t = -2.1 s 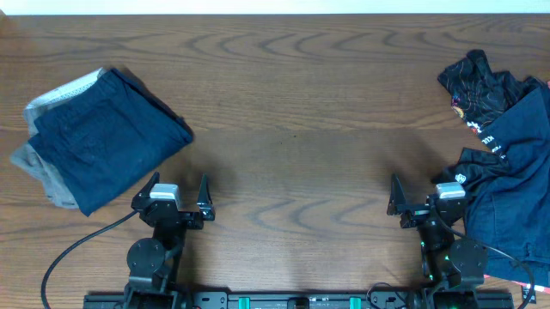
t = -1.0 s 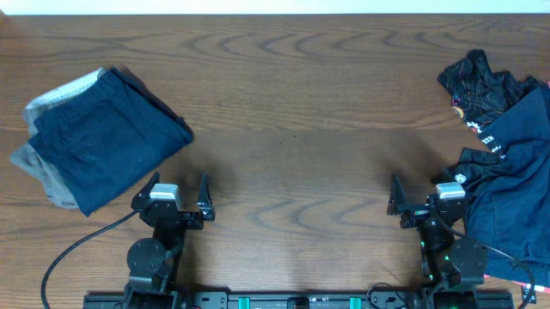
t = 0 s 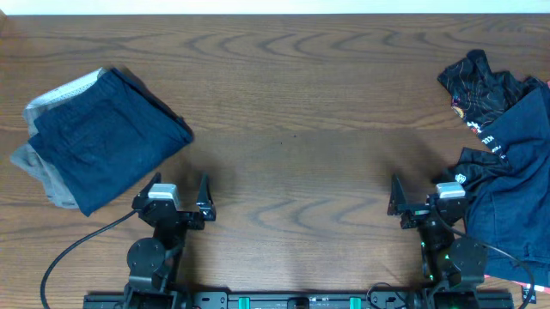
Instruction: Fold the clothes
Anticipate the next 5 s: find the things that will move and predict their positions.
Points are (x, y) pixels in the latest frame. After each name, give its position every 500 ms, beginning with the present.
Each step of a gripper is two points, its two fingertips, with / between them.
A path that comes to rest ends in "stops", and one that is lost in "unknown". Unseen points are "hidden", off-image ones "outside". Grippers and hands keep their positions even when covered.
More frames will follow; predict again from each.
navy blue shorts: (517, 187) (517, 187) (517, 187) (517, 187) (520, 165) (525, 128) (456, 124) (411, 117) (402, 115) stops
black patterned jersey: (487, 100) (487, 100) (487, 100) (487, 100) (487, 100) (487, 100) (499, 102) (495, 103) stops
black garment with white logo: (471, 180) (471, 180) (471, 180) (471, 180) (469, 180) (467, 180) (449, 187) (428, 190) (418, 192) stops
red garment: hidden hidden hidden hidden hidden (510, 221) (508, 219) (504, 214) stops
robot's left gripper: (162, 175)/(207, 178) (161, 169)/(207, 170) (166, 155)/(212, 155) (167, 155)/(213, 155) (167, 155)/(213, 154) (167, 154)/(213, 154) (167, 154)/(213, 154) (167, 155)/(213, 155) (169, 156)/(214, 155) stops
robot's right gripper: (394, 176)/(441, 171) (405, 169)/(454, 169) (445, 118)/(486, 124) (496, 151)/(528, 163) (520, 153)/(520, 153) outside (383, 45)/(383, 45) (346, 19)/(347, 19) (359, 82)/(395, 74) (326, 140)/(351, 128) (286, 142)/(286, 142)

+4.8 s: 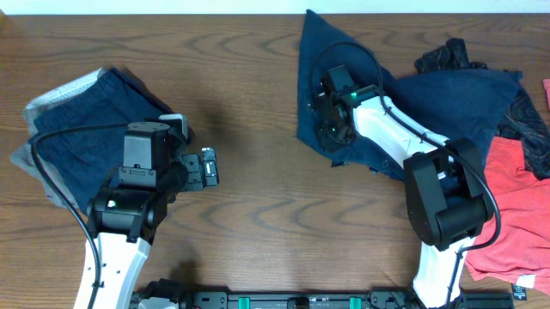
navy blue shorts: (402, 115) (402, 115) (402, 115) (364, 125) (349, 129) (349, 129) (324, 118) (282, 104) (273, 101) (271, 120) (262, 146)
black patterned jersey: (493, 103) (493, 103) (493, 103) (483, 105) stops
robot's left gripper: (171, 159)/(215, 157) (171, 159)/(215, 157) (171, 159)/(215, 157) (171, 159)/(215, 157) (191, 167)/(231, 162) (238, 168)/(268, 165) (243, 165)/(244, 165) (173, 117)/(213, 110) (238, 182)/(275, 175) (275, 204)/(275, 204) (189, 214)/(190, 214)
robot's right gripper: (323, 142)/(324, 142) (289, 140)/(304, 131) (318, 143)/(318, 143) (267, 144)/(290, 124) (350, 137)/(392, 130) (395, 123)/(444, 128) (404, 128)/(452, 136) (401, 130)/(449, 138) (401, 131)/(449, 139) (401, 134)/(450, 142) (365, 156)/(402, 162)

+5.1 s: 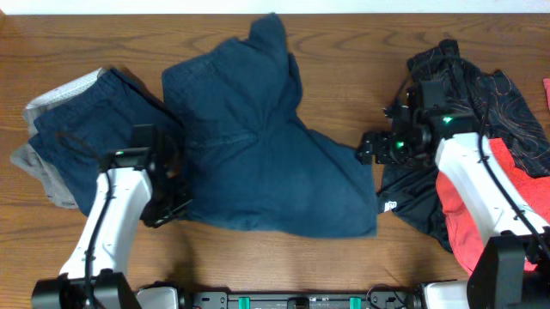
navy blue shorts: (258, 149) (258, 168) (258, 168) (258, 168) (258, 168) (258, 168) (264, 163) (268, 162) (272, 162) (280, 150) (289, 131)
robot's left gripper: (177, 215)/(178, 214) (162, 220)/(163, 220) (162, 218)/(163, 218) (162, 218)/(163, 217) (162, 216)/(163, 216) (162, 216)/(163, 216) (165, 214)/(166, 213) (169, 210)/(170, 209) (170, 208)/(171, 207) (172, 207)/(173, 206) (190, 189)/(191, 189)
robot's right gripper: (353, 153)/(387, 157) (322, 141)/(351, 139) (314, 112)/(332, 112) (296, 102)/(311, 105) (311, 94)/(325, 99) (302, 105)/(306, 106) (333, 108)/(333, 108) (369, 144)/(394, 154) (350, 195)/(381, 198) (352, 209)/(365, 211) (383, 165)/(383, 165)

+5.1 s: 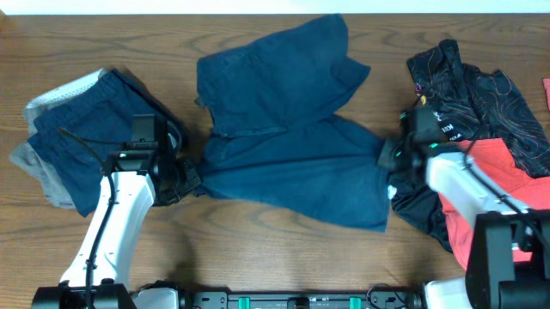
navy blue shorts: (290, 129) (288, 130) (288, 130) (288, 131) (287, 134) (289, 147) (290, 150) (301, 156) (305, 163) (310, 160) (316, 158)
black garment with white logo: (421, 194) (421, 194) (421, 194) (421, 194) (421, 194) (424, 197) (425, 199) (425, 199) (425, 199) (425, 202) (426, 204)
robot's left gripper: (192, 185)/(193, 184) (193, 196)/(194, 195) (192, 196)/(194, 195) (192, 196)/(193, 195) (194, 207)/(195, 207) (201, 233)/(201, 233) (183, 199)/(184, 198) (174, 164)/(175, 164) (212, 190)/(213, 189) (215, 181)/(216, 180) (233, 145)/(233, 144)
robot's right gripper: (388, 156)/(389, 156) (383, 172)/(410, 187) (359, 226)/(383, 245) (360, 218)/(375, 236) (378, 229)/(378, 229) (431, 196)/(431, 196) (443, 136)/(443, 136) (394, 95)/(394, 95) (403, 113)/(403, 113) (424, 135)/(424, 135) (432, 158)/(432, 158)

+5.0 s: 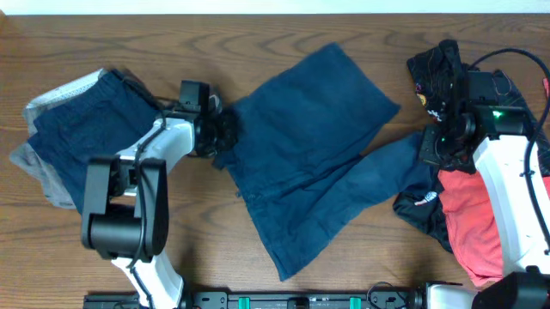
navy blue shorts: (316, 158) (346, 158) (351, 167) (353, 163) (323, 127) (301, 108) (301, 108) (301, 108) (299, 122) (296, 139) (294, 150)
black garment with white logo: (426, 204) (434, 209) stops
robot's left gripper: (235, 142)/(235, 141) (275, 135)/(276, 135) (252, 151)/(259, 150) (265, 162)/(277, 159) (246, 95)/(247, 94) (212, 171)/(248, 158) (192, 184)/(224, 158) (217, 206)/(238, 181) (237, 193)/(239, 191) (224, 232)/(225, 231) (211, 220)/(212, 220)
robot's right gripper: (432, 159)/(432, 159) (435, 168)/(435, 168) (435, 167)/(435, 167) (435, 168)/(435, 168) (419, 146)/(419, 146) (408, 149)/(408, 149) (410, 155)/(410, 155) (411, 156)/(411, 156) (411, 157)/(411, 157) (424, 168)/(424, 168) (432, 126)/(432, 126)

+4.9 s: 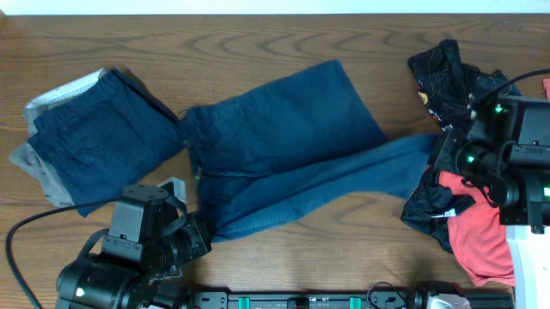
navy blue shorts: (294, 153) (296, 139) (294, 139) (293, 147) (296, 144) (293, 144) (289, 143) (289, 142) (293, 147) (312, 152) (320, 154)
robot's left gripper: (213, 227)/(214, 227) (199, 179)/(200, 179) (212, 210)/(213, 210) (214, 231)/(215, 231) (192, 174)/(193, 174) (192, 147)/(195, 146) (168, 143)/(185, 125) (194, 180)/(215, 168) (205, 190)/(226, 180) (216, 188)/(253, 179) (211, 177)/(247, 168)
robot's right gripper: (436, 140)/(436, 140) (413, 81)/(413, 81) (424, 113)/(424, 113) (437, 116)/(437, 116) (396, 79)/(396, 79) (381, 78)/(381, 78) (374, 99)/(391, 100) (367, 142)/(384, 142) (388, 160)/(388, 160) (412, 166)/(419, 168) (417, 139)/(438, 145)

